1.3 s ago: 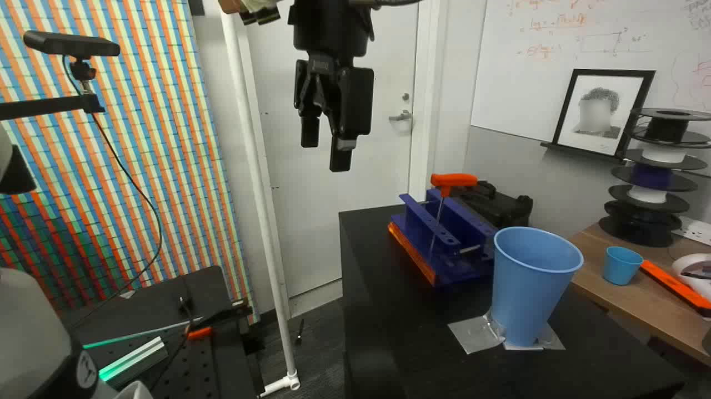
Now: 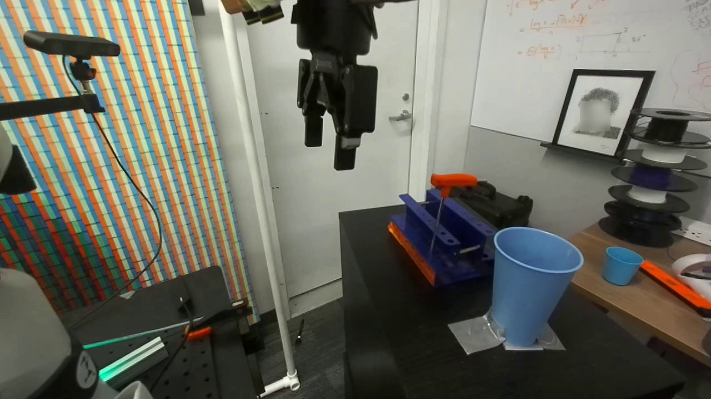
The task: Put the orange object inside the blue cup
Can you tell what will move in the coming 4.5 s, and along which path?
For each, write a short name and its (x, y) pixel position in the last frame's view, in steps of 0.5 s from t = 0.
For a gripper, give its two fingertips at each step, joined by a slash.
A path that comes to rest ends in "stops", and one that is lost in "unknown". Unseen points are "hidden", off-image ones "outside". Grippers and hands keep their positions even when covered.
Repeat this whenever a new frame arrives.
orange T-handle hex key: (447, 202) (447, 202) (447, 202) (442, 202) (438, 202) (459, 161) (479, 120) (500, 113) (522, 172) (544, 231)
black robot gripper: (313, 144)/(344, 168) (387, 122)/(429, 132) (434, 152)/(478, 165) (438, 170)/(464, 179) (441, 188)/(451, 193) (463, 145)/(475, 149) (484, 101)/(498, 106) (498, 85)/(518, 91) (497, 125)/(530, 135) (496, 164)/(543, 178)

